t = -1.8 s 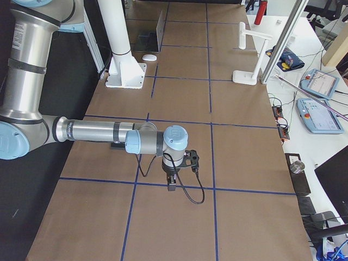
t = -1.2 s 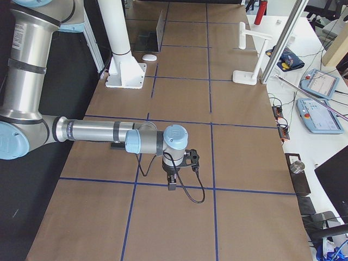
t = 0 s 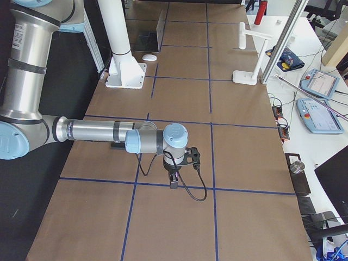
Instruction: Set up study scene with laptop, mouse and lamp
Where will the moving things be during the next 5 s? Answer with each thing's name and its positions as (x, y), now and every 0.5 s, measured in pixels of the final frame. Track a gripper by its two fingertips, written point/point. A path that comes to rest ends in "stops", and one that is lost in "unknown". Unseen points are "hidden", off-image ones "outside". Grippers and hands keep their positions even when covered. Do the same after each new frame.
grey laptop: (152, 36) (152, 36) (152, 36) (152, 36) (152, 36) (152, 36) (152, 36) (153, 37) (157, 39) (166, 43) (177, 48)
robot's left gripper: outside/(199, 1) (202, 10)/(195, 13) (192, 15)/(182, 16) (178, 19)/(167, 18) (172, 21)/(161, 18) (168, 23)/(158, 20) (166, 24)/(159, 22) (166, 22)/(164, 22) (173, 17)/(173, 17) (179, 19)/(179, 19) (190, 22)/(190, 22)

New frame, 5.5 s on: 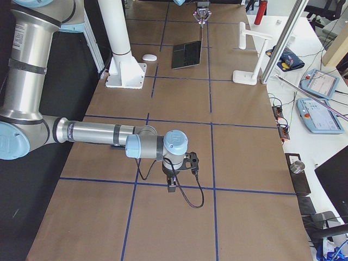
grey laptop: (188, 53) (194, 60) (200, 67) (205, 69) (211, 70) (215, 70) (219, 70) stops
robot's left gripper: (204, 30)/(203, 30) (212, 39)/(212, 39) (219, 48)/(218, 48) (225, 51)/(224, 51) (229, 50)/(228, 50) (231, 51)/(229, 52) (231, 50)/(227, 51) (224, 44)/(219, 45) (218, 34)/(212, 36) (218, 27)/(209, 29) (217, 18)/(208, 22)
robot's right gripper: (169, 170)/(170, 188) (169, 170)/(170, 189) (169, 171)/(170, 189) (169, 171)/(170, 189) (169, 171)/(170, 189) (169, 170)/(170, 189) (169, 170)/(170, 189) (171, 169)/(173, 187) (172, 168)/(174, 186) (172, 166)/(175, 184) (173, 164)/(176, 182)

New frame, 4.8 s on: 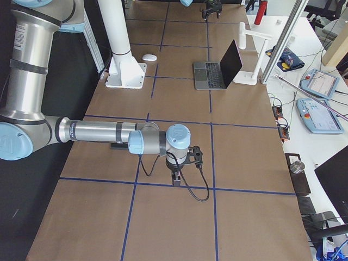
black mouse pad: (126, 142) (126, 142) (126, 142) (126, 142) (126, 142) (126, 142) (126, 142) (126, 142) (127, 141) (130, 139) (134, 136)
robot's left gripper: (218, 21)/(208, 24) (213, 15)/(205, 20) (204, 10)/(200, 15) (200, 8)/(196, 13) stops
robot's right gripper: (173, 165)/(175, 183) (175, 161)/(179, 179) (175, 151)/(178, 169) (168, 143)/(167, 160) (154, 140)/(152, 156) (144, 132)/(142, 147) (141, 136)/(139, 150) (136, 143)/(135, 157) (136, 142)/(135, 154) (136, 145)/(135, 149) (141, 141)/(141, 141)

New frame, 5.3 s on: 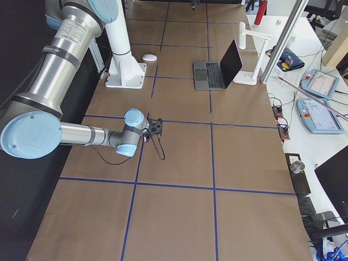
black mouse pad: (136, 134) (154, 121) (171, 109) (183, 103) (194, 100) (205, 97) (210, 98) stops
robot's left gripper: (199, 7)/(195, 12) (199, 7)/(195, 12) (199, 7)/(195, 12) (199, 7)/(195, 12) (199, 7)/(195, 12) (199, 7)/(195, 12) (199, 8)/(195, 13) (199, 11)/(196, 16) (194, 18)/(191, 23) (183, 28)/(181, 33) (170, 39)/(168, 45)
robot's right gripper: (151, 134)/(151, 134) (169, 123)/(169, 123) (184, 111)/(184, 111) (200, 102)/(200, 102) (213, 101)/(213, 101) (217, 100)/(217, 102) (216, 100)/(215, 107) (215, 100)/(216, 111) (209, 109)/(212, 121) (204, 132)/(211, 146) (191, 155)/(198, 171)

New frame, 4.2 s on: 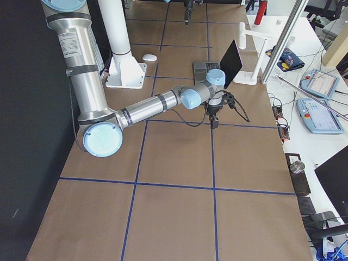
white computer mouse: (150, 58) (150, 58) (150, 58) (150, 58) (150, 58) (150, 58) (150, 58) (152, 56) (154, 54) (158, 54) (165, 55)
robot's left gripper: (191, 21)/(188, 26) (180, 31)/(177, 37) (166, 42)/(163, 48) (155, 47)/(153, 54) (152, 52)/(150, 58) (152, 53)/(150, 60) (152, 55)/(150, 61) (152, 56)/(150, 61) (153, 54)/(152, 58) (159, 52)/(158, 55) (167, 54)/(167, 58)
robot's right gripper: (208, 116)/(213, 128) (200, 141)/(207, 156) (189, 158)/(196, 174) (187, 159)/(195, 175) stops

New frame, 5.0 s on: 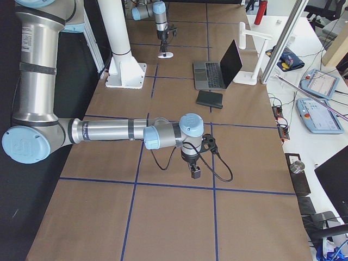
white computer mouse: (165, 55) (176, 63) (187, 70) (195, 79) (200, 88) (204, 97) stops
robot's left gripper: (167, 54)/(167, 58) (176, 60)/(175, 64) (186, 67)/(186, 72) (199, 79)/(200, 84) (206, 89)/(208, 95) (205, 94)/(207, 100) (203, 93)/(205, 101) (205, 88)/(208, 97) (206, 78)/(205, 86) (205, 61)/(201, 68) (203, 43)/(197, 48)

